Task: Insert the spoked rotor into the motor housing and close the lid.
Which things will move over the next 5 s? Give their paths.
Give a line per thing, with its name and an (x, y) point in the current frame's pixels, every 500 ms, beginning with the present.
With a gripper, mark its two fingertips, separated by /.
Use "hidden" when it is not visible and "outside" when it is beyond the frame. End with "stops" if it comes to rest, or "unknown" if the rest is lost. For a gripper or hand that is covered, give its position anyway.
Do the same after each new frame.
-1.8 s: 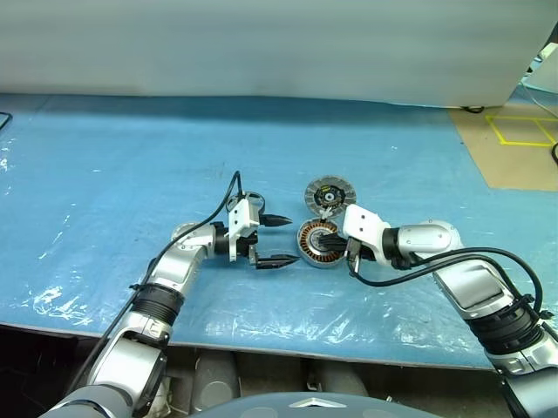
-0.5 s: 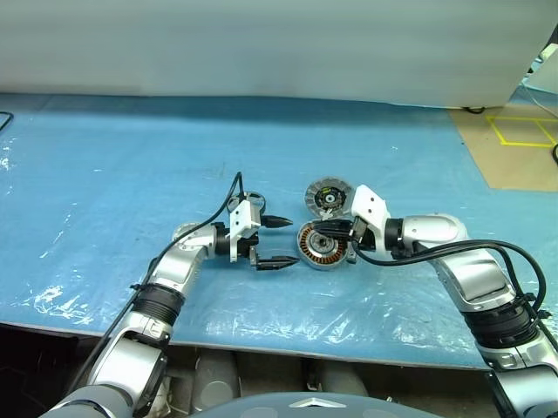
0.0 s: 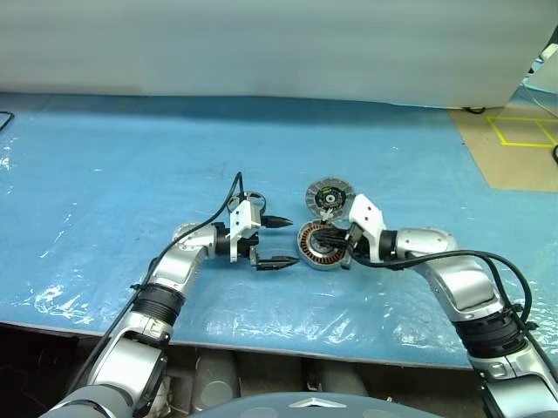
spoked rotor: (246, 205) (246, 205) (247, 205) (249, 206) (250, 206) (250, 206) (252, 209) (250, 216) (260, 222) (285, 225) (312, 229)
round grey motor lid: (330, 199) (330, 199) (332, 199) (334, 200) (337, 201) stops
left gripper: (293, 223)/(300, 259) (297, 225)/(303, 262) (285, 211)/(292, 243) (265, 188)/(274, 214) (246, 182)/(254, 198) (247, 186)/(254, 201) (252, 193)/(256, 207) (250, 203)/(254, 219) (259, 212)/(262, 224) (283, 219)/(283, 226) (310, 223)/(310, 230)
right gripper: (314, 233)/(314, 237) (312, 235)/(312, 239) (315, 233)/(315, 236) (319, 229)/(319, 232) (320, 228)/(320, 231) (318, 231)/(318, 234) (316, 234)/(316, 237) (316, 234)/(316, 237) (327, 224)/(327, 227) (345, 218)/(344, 221) (359, 226)/(359, 229)

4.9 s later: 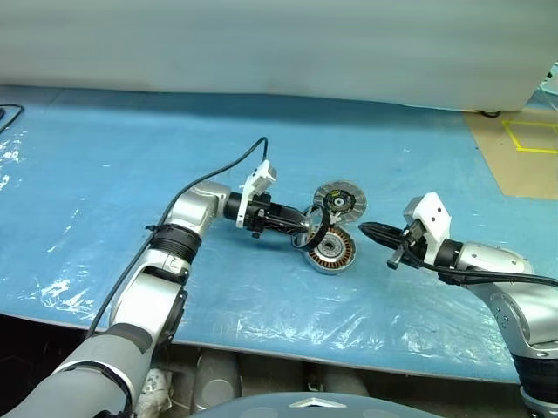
spoked rotor: (311, 228) (316, 233) (320, 238) (321, 242) (322, 241) (324, 238) (325, 238) (319, 242) (319, 245) (329, 250) (329, 250)
round grey motor lid: (340, 202) (336, 201) (332, 200) (318, 199) (324, 199) (330, 200) (341, 202) (318, 198) (320, 201) (339, 208) (340, 206)
left gripper: (310, 222)/(310, 229) (314, 226)/(314, 234) (318, 230)/(318, 239) (318, 233)/(319, 243) (320, 232)/(320, 243) (323, 231)/(322, 240) (325, 231)/(324, 239) (316, 233)/(317, 243) (315, 232)/(318, 245) (318, 220)/(325, 240) (331, 229)/(331, 234)
right gripper: (358, 226)/(358, 228) (359, 230)/(359, 232) (360, 234)/(360, 236) (362, 242)/(362, 245) (358, 249)/(358, 251) (356, 249)/(356, 252) (357, 250)/(357, 253) (356, 249)/(356, 252) (356, 248)/(356, 251) (357, 245)/(357, 247) (357, 244)/(357, 246)

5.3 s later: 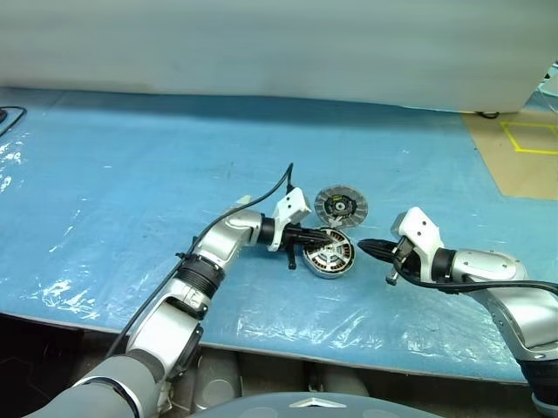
round grey motor lid: (341, 206) (341, 206) (341, 206) (342, 206) (341, 206) (337, 211) (328, 248) stops
left gripper: (332, 238)/(332, 242) (326, 231)/(326, 234) (319, 221)/(319, 224) (311, 211)/(311, 214) (305, 210)/(305, 213) (300, 214)/(300, 217) (296, 213)/(296, 216) (296, 219)/(296, 221) (295, 228)/(295, 231) (294, 237)/(294, 240) (294, 245)/(294, 247)
right gripper: (357, 242)/(357, 245) (355, 239)/(355, 242) (356, 238)/(356, 241) (357, 237)/(357, 240) (362, 210)/(361, 213) (334, 176)/(333, 179) (320, 247)/(320, 250) (325, 230)/(316, 247) (328, 227)/(314, 249) (330, 225)/(312, 250) (332, 223)/(312, 252)

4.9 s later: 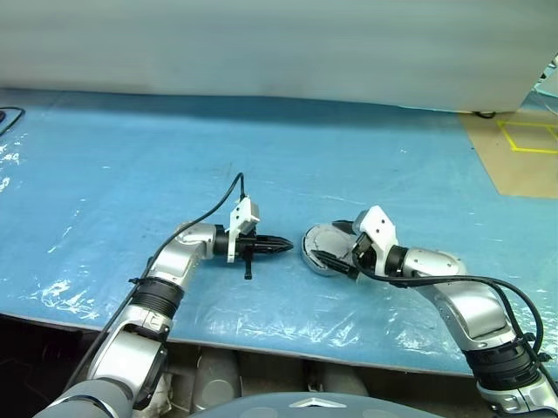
left gripper: (294, 245)/(294, 247) (293, 245)/(293, 248) (293, 246)/(293, 248) (294, 245)/(294, 248) (305, 239)/(305, 242) (317, 232)/(317, 235) (319, 235)/(319, 238) (325, 237)/(325, 240) stops
right gripper: (332, 223)/(311, 252) (330, 225)/(313, 252) (324, 225)/(309, 249) (321, 222)/(305, 245) (323, 223)/(307, 247) (324, 223)/(308, 247) (325, 223)/(309, 247) (328, 221)/(309, 247) (344, 214)/(321, 241) (348, 219)/(335, 238) (319, 245)/(322, 253)

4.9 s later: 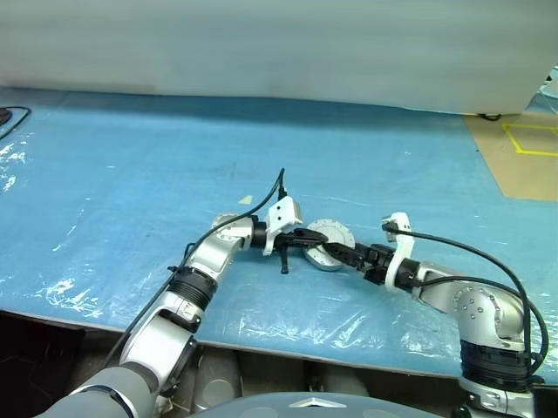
motor housing with copper coils: (329, 246) (308, 245) (303, 243) (301, 242) (297, 240) (294, 238) (294, 237) (297, 226) (322, 192) (329, 178) (318, 182)
round grey motor lid: (330, 243) (309, 241) (303, 239) (301, 238) (297, 236) (294, 234) (294, 233) (297, 221) (322, 187) (330, 174) (319, 178)
left gripper: (329, 238)/(329, 240) (332, 235)/(332, 238) (332, 230)/(332, 233) (331, 228)/(331, 230) (330, 227)/(330, 230) (329, 226)/(329, 228) (325, 216)/(325, 218) (301, 184)/(302, 186) (281, 169)/(282, 172) (293, 169)/(291, 175) (307, 171)/(302, 180)
right gripper: (322, 244)/(325, 252) (308, 250)/(311, 257) (308, 249)/(311, 257) (309, 250)/(313, 259) (303, 243)/(307, 253) (298, 238)/(303, 247) (304, 237)/(308, 246) (312, 226)/(314, 236) (337, 194)/(336, 207) (345, 182)/(342, 196) (334, 187)/(332, 201)

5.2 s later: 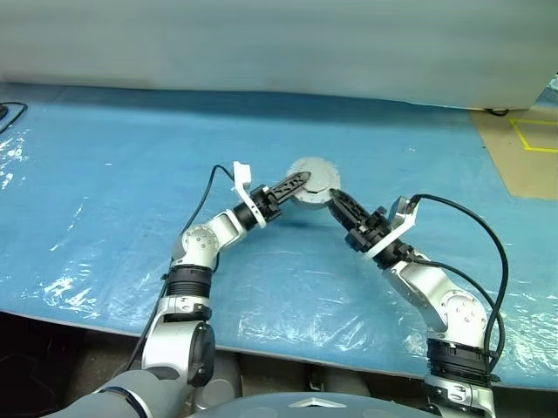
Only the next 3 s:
motor housing with copper coils: (313, 184) (306, 187) (300, 193) (276, 181) (223, 167) (196, 171) (191, 172)
round grey motor lid: (314, 180) (307, 184) (300, 191) (277, 179) (224, 165) (196, 168) (191, 170)
left gripper: (310, 173)/(305, 184) (316, 176)/(310, 186) (316, 182)/(310, 192) (289, 169)/(285, 180) (231, 153)/(229, 165) (203, 152)/(202, 168) (196, 152)/(196, 170)
right gripper: (330, 189)/(328, 203) (324, 192)/(323, 205) (345, 171)/(339, 187) (386, 135)/(371, 154) (391, 130)/(376, 149) (387, 131)/(373, 150) (384, 132)/(371, 151)

